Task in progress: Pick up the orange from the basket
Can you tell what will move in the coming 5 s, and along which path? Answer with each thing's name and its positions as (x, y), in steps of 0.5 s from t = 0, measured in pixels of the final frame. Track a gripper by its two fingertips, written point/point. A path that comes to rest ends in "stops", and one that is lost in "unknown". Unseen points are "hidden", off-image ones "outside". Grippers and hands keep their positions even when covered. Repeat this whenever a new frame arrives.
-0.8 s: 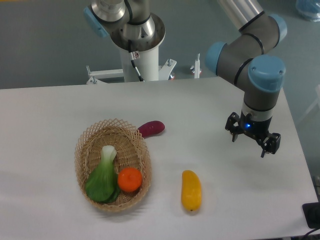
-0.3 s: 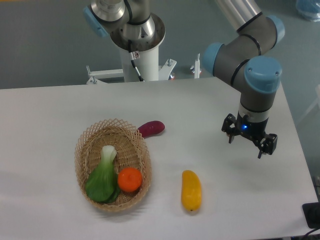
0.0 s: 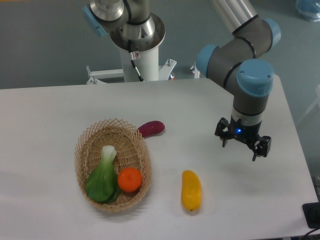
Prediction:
orange: (130, 179) (130, 179) (130, 179) (130, 179) (130, 179) (130, 179) (130, 178) (130, 179) (131, 179) (146, 175) (177, 166)
gripper: (254, 157)/(226, 145) (232, 167)/(205, 156) (201, 178)/(175, 165) (172, 184)/(150, 168) (142, 185)/(127, 165) (132, 185)/(119, 164) (134, 188)/(121, 167) (132, 191)/(121, 173) (131, 191)/(122, 177) (151, 185)/(137, 170) (180, 177)/(163, 163)

